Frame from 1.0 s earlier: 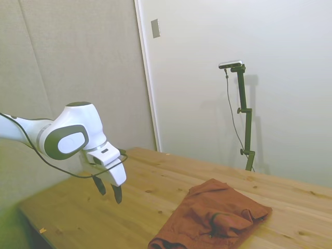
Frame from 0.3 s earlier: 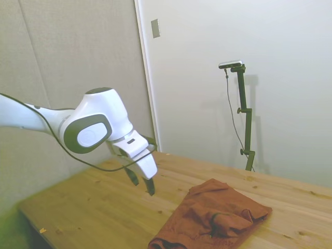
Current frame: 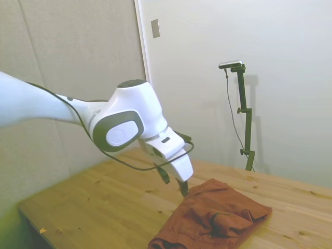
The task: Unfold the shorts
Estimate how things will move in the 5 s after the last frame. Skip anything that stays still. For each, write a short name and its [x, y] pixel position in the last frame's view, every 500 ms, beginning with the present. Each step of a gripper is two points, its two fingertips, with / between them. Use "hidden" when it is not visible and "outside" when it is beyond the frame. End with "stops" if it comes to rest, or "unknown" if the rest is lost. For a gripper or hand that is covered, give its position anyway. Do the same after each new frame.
rust-brown shorts: [209, 220] [209, 220] [209, 220] [209, 220] [209, 220] [209, 220] [208, 219] [206, 216] [204, 213] [202, 211] [200, 212]
gripper: [183, 193]/[167, 182] [221, 189]/[204, 174] [266, 214]/[249, 193] [259, 223]/[245, 202] [254, 222]/[243, 204] [252, 217]/[247, 209] [250, 209]/[250, 208] [234, 176]/[234, 176] [201, 150]/[201, 150] [169, 158]/[169, 158] [164, 161]/[163, 160]

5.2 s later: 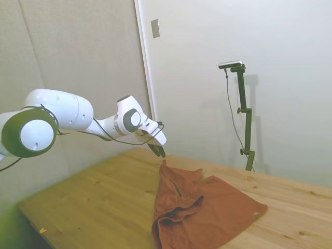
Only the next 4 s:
rust-brown shorts: [200, 212] [200, 212] [200, 212] [200, 212] [200, 212] [200, 212] [200, 211] [198, 210] [193, 207]
gripper: [164, 155]/[161, 154] [181, 154]/[170, 153] [205, 181]/[185, 178] [213, 195]/[192, 190] [208, 202]/[188, 196] [203, 202]/[191, 198] [199, 201]/[195, 199] [185, 185]/[185, 185] [133, 177]/[133, 177]

